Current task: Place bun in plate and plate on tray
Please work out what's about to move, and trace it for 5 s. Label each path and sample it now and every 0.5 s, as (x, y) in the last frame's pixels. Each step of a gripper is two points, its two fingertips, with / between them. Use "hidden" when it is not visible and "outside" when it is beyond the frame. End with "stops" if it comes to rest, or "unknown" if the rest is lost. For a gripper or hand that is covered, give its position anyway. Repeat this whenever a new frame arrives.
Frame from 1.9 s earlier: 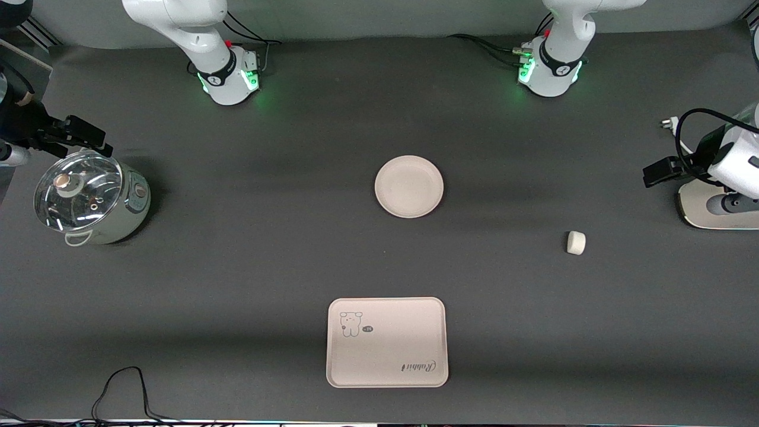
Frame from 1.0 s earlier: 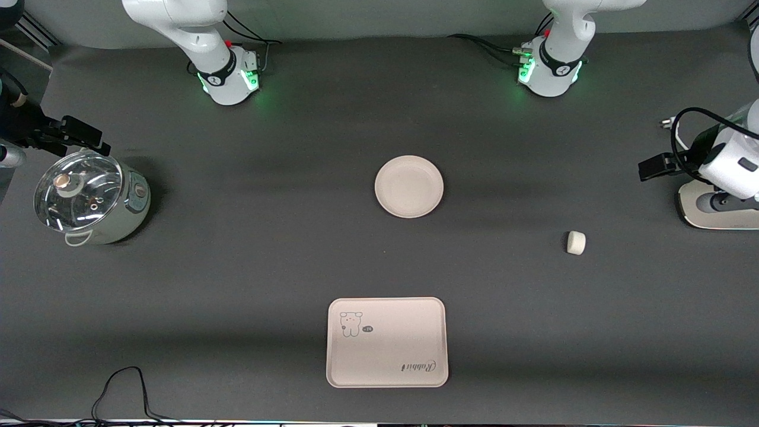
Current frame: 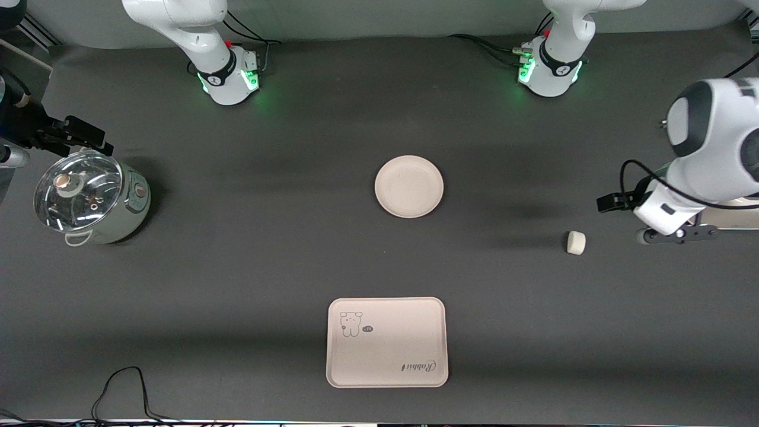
small white bun: (576, 243) (576, 243) (576, 243) (576, 243) (576, 243) (576, 243) (576, 244) (580, 240) (575, 223) (556, 206) hidden
robot's left gripper: (602, 209)/(643, 206) (577, 230)/(612, 229) (583, 245)/(617, 244) (576, 248)/(608, 247) (572, 244)/(603, 243) (568, 244)/(597, 243) (571, 245)/(585, 245) (573, 244)/(580, 244) (584, 216)/(593, 216) (528, 209)/(538, 208) (417, 219)/(426, 216)
robot's right gripper: (71, 153)/(110, 152) (79, 155)/(117, 154) (89, 160)/(127, 157) (94, 162)/(133, 159) (88, 162)/(126, 160) (87, 159)/(125, 157) (85, 158)/(122, 157) (104, 149)/(141, 146) (120, 161)/(158, 157) (155, 172)/(191, 169) (190, 175)/(225, 171)

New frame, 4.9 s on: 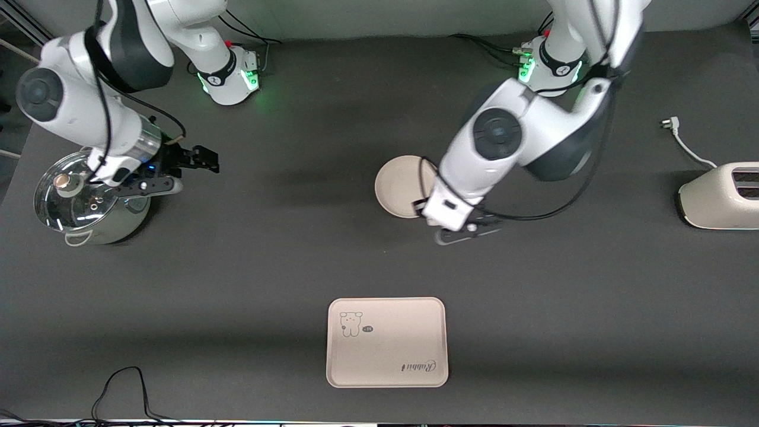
small white bun: hidden hidden hidden hidden (403, 197) (403, 197) (403, 199) (401, 204) (400, 208) (384, 248) (366, 305)
round cream plate: (409, 186) (409, 186) (409, 186) (409, 186) (409, 186) (409, 186) (409, 188) (408, 193) (407, 198) (392, 236) (375, 293)
robot's left gripper: (431, 216)/(441, 213) (408, 215)/(416, 213) (408, 198)/(416, 196) (402, 190)/(417, 186) (398, 196)/(428, 187) (472, 226)/(507, 216) (570, 223)/(610, 217) (602, 215)/(644, 207) (612, 211)/(656, 203) (636, 202)/(683, 192) (644, 204)/(691, 194)
robot's right gripper: (182, 174)/(217, 169) (220, 179)/(254, 176) (221, 189)/(255, 185) (227, 191)/(262, 188) (270, 203)/(303, 204) (326, 205)/(355, 206) (355, 191)/(384, 190) (360, 189)/(382, 189) (375, 192)/(377, 192) (364, 221)/(366, 221) (328, 291)/(330, 292)

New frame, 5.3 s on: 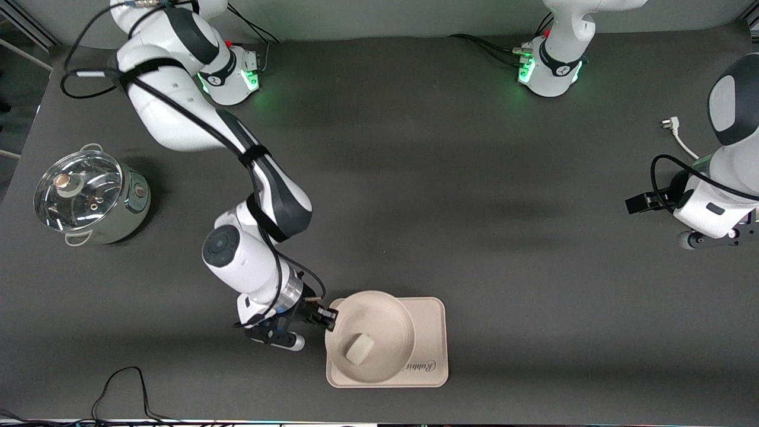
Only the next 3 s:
robot's right gripper: (330, 326)/(331, 327) (337, 335)/(339, 335) (338, 332)/(352, 335) (291, 317)/(327, 319) (212, 263)/(253, 266) (96, 207)/(138, 213) (86, 163)/(126, 168)

